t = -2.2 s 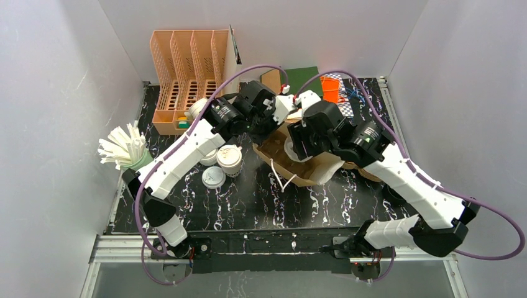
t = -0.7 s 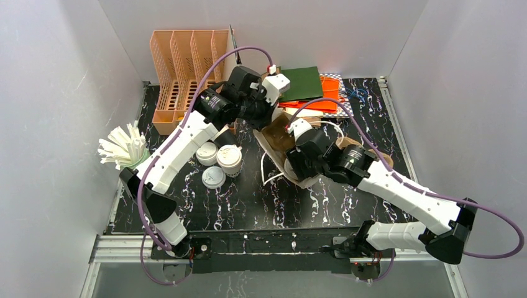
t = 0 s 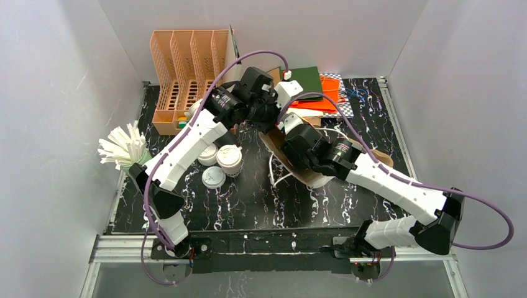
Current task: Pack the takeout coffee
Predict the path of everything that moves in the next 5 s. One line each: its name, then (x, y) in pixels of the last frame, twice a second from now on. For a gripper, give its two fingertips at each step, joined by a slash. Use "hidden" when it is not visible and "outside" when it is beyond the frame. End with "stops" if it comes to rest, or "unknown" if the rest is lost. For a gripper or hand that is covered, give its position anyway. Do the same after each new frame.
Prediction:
robot's left gripper: (277, 127)/(278, 128) (276, 128)/(277, 129) (277, 128)/(277, 129) (277, 129)/(278, 130) (276, 134)/(277, 135) (275, 138)/(276, 139) (273, 135)/(274, 136) (272, 135)/(273, 136) (269, 134)/(270, 135) (274, 125)/(275, 125) (271, 126)/(273, 127)
robot's right gripper: (297, 158)/(311, 147) (299, 159)/(313, 148) (296, 165)/(310, 154) (296, 165)/(309, 154) (295, 168)/(308, 157) (296, 171)/(309, 161) (299, 175)/(312, 166) (301, 173)/(314, 164) (297, 170)/(310, 161) (297, 163)/(320, 150) (275, 125)/(298, 111)

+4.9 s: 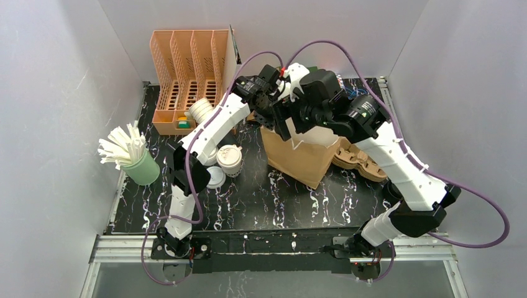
robot's left gripper: (272, 128)/(273, 130) (257, 107)/(273, 113) (219, 89)/(240, 88) (191, 117)/(214, 111) (140, 127)/(155, 117) (157, 123)/(175, 113) (115, 138)/(125, 128) (116, 137)/(121, 129) (124, 145)/(128, 137) (118, 143)/(124, 131) (126, 148)/(128, 145)
robot's right gripper: (276, 128)/(299, 114) (278, 109)/(304, 96) (276, 107)/(301, 93) (251, 120)/(273, 105) (245, 125)/(266, 110) (229, 155)/(248, 139) (220, 158)/(238, 141) stops

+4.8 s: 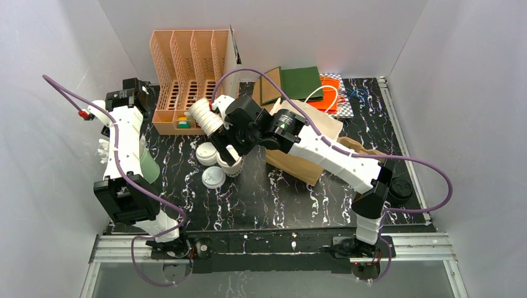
white wrapped straw: hidden hidden hidden (150, 55) (227, 72) (290, 91) (309, 105) hidden hidden hidden hidden
robot's left gripper: (125, 149)/(127, 143) (123, 141)/(123, 139) (113, 100)/(113, 99) (127, 53)/(127, 52) (194, 55)/(194, 53) (277, 77)/(277, 75) (288, 96)/(289, 95) (260, 103)/(281, 91) (204, 102)/(228, 88) (187, 130)/(210, 117) (180, 139)/(204, 133)
robot's right gripper: (222, 157)/(240, 139) (222, 158)/(240, 140) (222, 157)/(241, 139) (234, 133)/(256, 115) (274, 101)/(303, 84) (317, 79)/(349, 74) (344, 70)/(380, 72) (328, 91)/(361, 88) (373, 99)/(402, 110) (368, 141)/(389, 153) (351, 144)/(373, 150)

